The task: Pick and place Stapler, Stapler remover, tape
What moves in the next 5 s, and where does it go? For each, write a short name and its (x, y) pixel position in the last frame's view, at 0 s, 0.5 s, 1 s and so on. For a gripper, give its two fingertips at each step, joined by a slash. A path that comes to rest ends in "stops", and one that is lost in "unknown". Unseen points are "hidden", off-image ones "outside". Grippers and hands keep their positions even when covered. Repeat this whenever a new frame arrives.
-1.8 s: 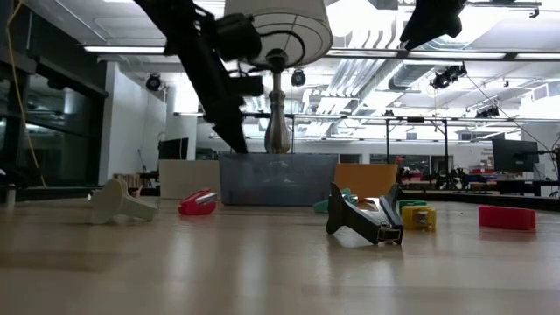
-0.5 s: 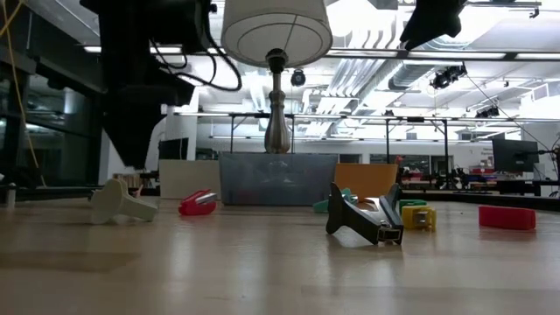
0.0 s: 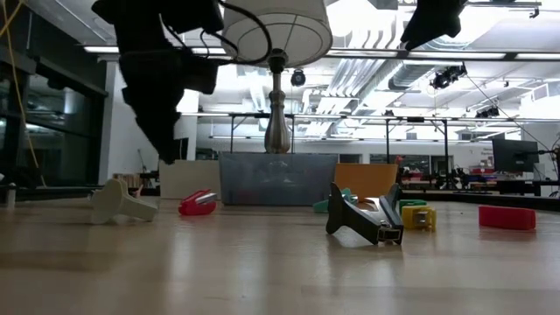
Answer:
small red stapler: (198, 203) (198, 203) (198, 203) (198, 203) (198, 203) (213, 187) (237, 161) (246, 154) (251, 151) (254, 167) (256, 190)
robot's left gripper: (169, 161)/(169, 157) (191, 165)/(193, 158) (198, 167)/(210, 156) (196, 197)/(208, 188) (185, 214)/(193, 211) (191, 212)/(193, 212) (229, 175)/(230, 174) (257, 131)/(258, 130) (244, 142)/(245, 141) (246, 163)/(247, 163) (227, 155)/(230, 154)

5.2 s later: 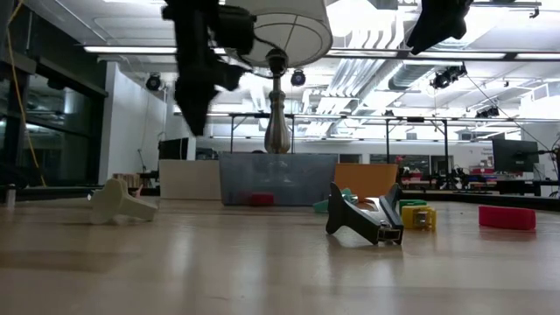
robot's left gripper: (195, 136)/(201, 136) (133, 151)/(142, 152) (108, 185)/(124, 183) (128, 171)/(151, 166) (125, 178)/(152, 176) (120, 184)/(149, 183) (101, 188)/(131, 190) (100, 193)/(131, 195) (95, 203)/(120, 203) (95, 203)/(107, 203) (97, 203)/(104, 204)

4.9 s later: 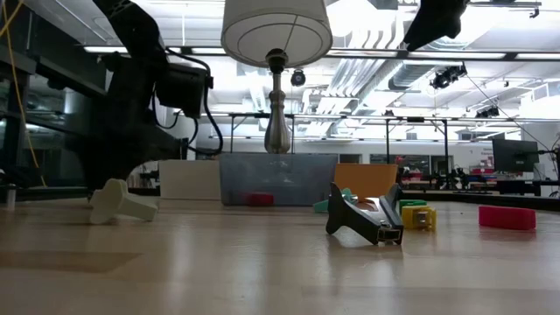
pink staple remover: hidden hidden (157, 165) (187, 134) (219, 102) (223, 97) (226, 96) (232, 93) (237, 91) (237, 91) (246, 100)
robot's left gripper: (96, 203)/(104, 204) (103, 203)/(102, 202) (134, 180)/(132, 177) (181, 139)/(180, 134) (212, 115)/(210, 109) (213, 114)/(211, 108) (214, 113)/(211, 108) (222, 110)/(219, 105) (229, 107)/(226, 101) stops
robot's right gripper: (405, 44)/(408, 51) (391, 35)/(390, 46) (363, 43)/(361, 55) (313, 40)/(310, 53) (254, 51)/(254, 62) (239, 75)/(241, 82) (237, 85)/(239, 92) (237, 83)/(238, 90) (239, 88)/(240, 94) stops

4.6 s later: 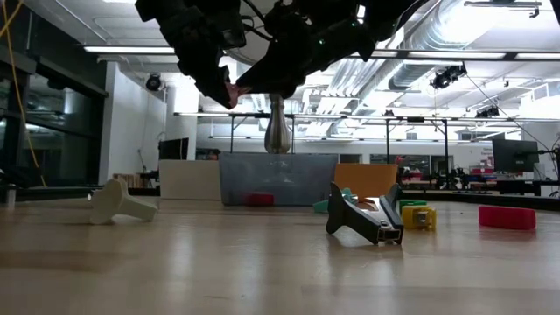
pink staple remover: (237, 91) (247, 102) (257, 113) (328, 139) (344, 144) (336, 147) (331, 149) hidden hidden hidden hidden
robot's left gripper: (230, 106)/(227, 101) (230, 107)/(227, 102) (214, 118)/(205, 110) (190, 129)/(181, 125) (191, 129)/(184, 126) (193, 129)/(187, 128) (193, 129)/(187, 128) (193, 129)/(187, 128) (192, 129)/(187, 128) (188, 130)/(182, 129) (186, 130)/(181, 129)
robot's right gripper: (238, 85)/(238, 90) (239, 88)/(240, 91) (261, 104)/(261, 107) (329, 132)/(331, 133) (344, 138)/(348, 138) (339, 149)/(344, 150) (324, 154)/(330, 156) (324, 160)/(331, 163) (322, 160)/(332, 164) (323, 152)/(332, 157) (333, 139)/(342, 143)

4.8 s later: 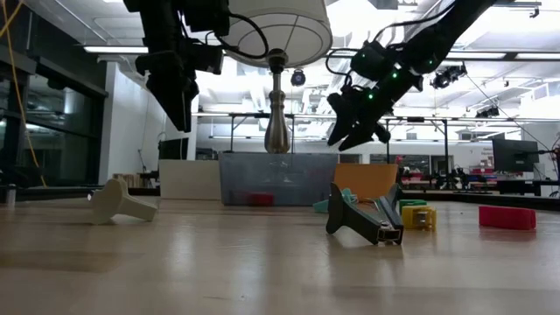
robot's left gripper: (186, 130)/(181, 129) (186, 131)/(181, 129) (167, 133)/(160, 131) (160, 133)/(152, 130) (144, 133)/(132, 129) (136, 145)/(124, 134) (155, 153)/(142, 119) (143, 174)/(126, 150) (135, 190)/(112, 179) (120, 212)/(89, 207) (121, 211)/(92, 209)
robot's right gripper: (329, 145)/(338, 149) (338, 132)/(347, 136) (349, 129)/(358, 133) (360, 116)/(367, 120) (371, 110)/(378, 114) (379, 97)/(385, 101) (383, 98)/(388, 103) stops

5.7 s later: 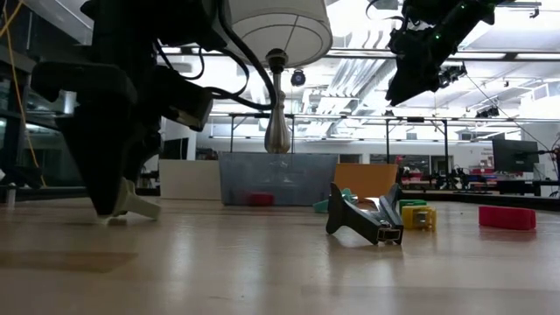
beige staple remover: (128, 201) (142, 202) (234, 130) (300, 41) (305, 31) (306, 31) (307, 31) (313, 51) (332, 102) (345, 143) (343, 158)
robot's left gripper: (119, 210)/(104, 210) (130, 208)/(121, 210) (221, 143)/(219, 143) (292, 53)/(293, 53) (297, 43)/(298, 43) (297, 42)/(299, 42) (297, 42)/(299, 42) (287, 49)/(287, 52) (215, 50)/(210, 57) (178, 71)/(173, 80) (176, 109)/(173, 111)
robot's right gripper: (386, 100)/(390, 105) (378, 88)/(380, 96) (354, 46)/(351, 55) (342, 15)/(337, 24) (316, 17)/(311, 23) (308, 27)/(305, 31) (307, 28)/(306, 29) (310, 42)/(309, 44) (338, 95)/(340, 96) (339, 139)/(342, 140) (338, 160)/(344, 163)

